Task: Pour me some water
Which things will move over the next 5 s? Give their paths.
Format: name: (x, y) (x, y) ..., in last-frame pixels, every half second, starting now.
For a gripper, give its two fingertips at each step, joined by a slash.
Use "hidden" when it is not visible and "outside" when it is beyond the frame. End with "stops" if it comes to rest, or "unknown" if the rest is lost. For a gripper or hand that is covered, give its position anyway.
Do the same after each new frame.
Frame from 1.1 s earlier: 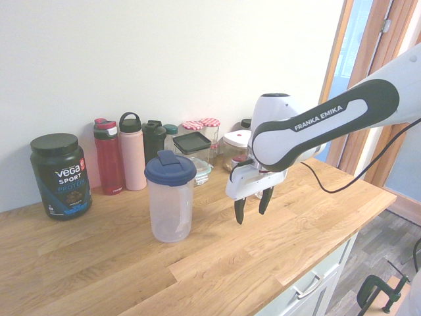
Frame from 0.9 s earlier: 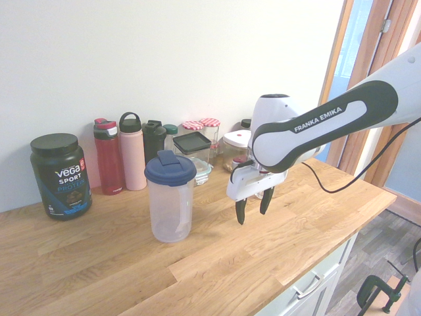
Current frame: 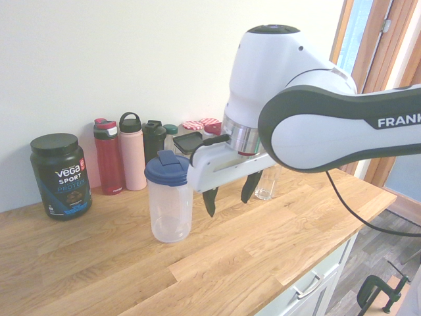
clear pitcher with blue lid: (170, 197) (170, 197) (170, 197) (170, 197) (170, 194) (187, 185) (241, 168) (291, 162) (321, 159) (320, 160) (314, 156)
robot gripper: (212, 217)/(245, 203) (174, 223)/(210, 211) (168, 212)/(200, 205) (169, 209)/(192, 203) (173, 204)/(188, 198) (197, 192)/(207, 187) (258, 166)/(265, 162) (312, 157)/(316, 155) (339, 152)/(342, 150) (334, 150)/(336, 148) (325, 144)/(327, 142)

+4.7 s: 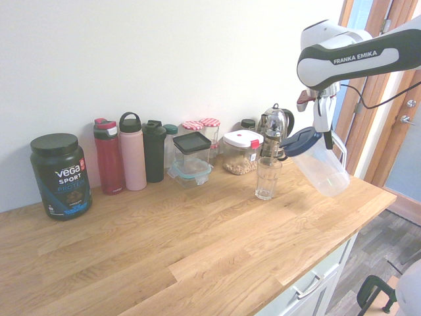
clear pitcher with blue lid: (317, 161) (313, 154) (313, 156) (308, 153) (308, 146) (322, 153) (295, 169) (251, 182) (205, 194) (179, 201) (176, 201)
robot gripper: (329, 149)/(331, 147) (322, 142)/(325, 139) (320, 144)/(323, 141) (322, 143)/(325, 140) (323, 141)/(328, 138) (337, 151)/(344, 150) (312, 171)/(321, 168) (265, 187)/(275, 182) (215, 201)/(226, 196) (186, 209)/(198, 203) (182, 209)/(195, 203)

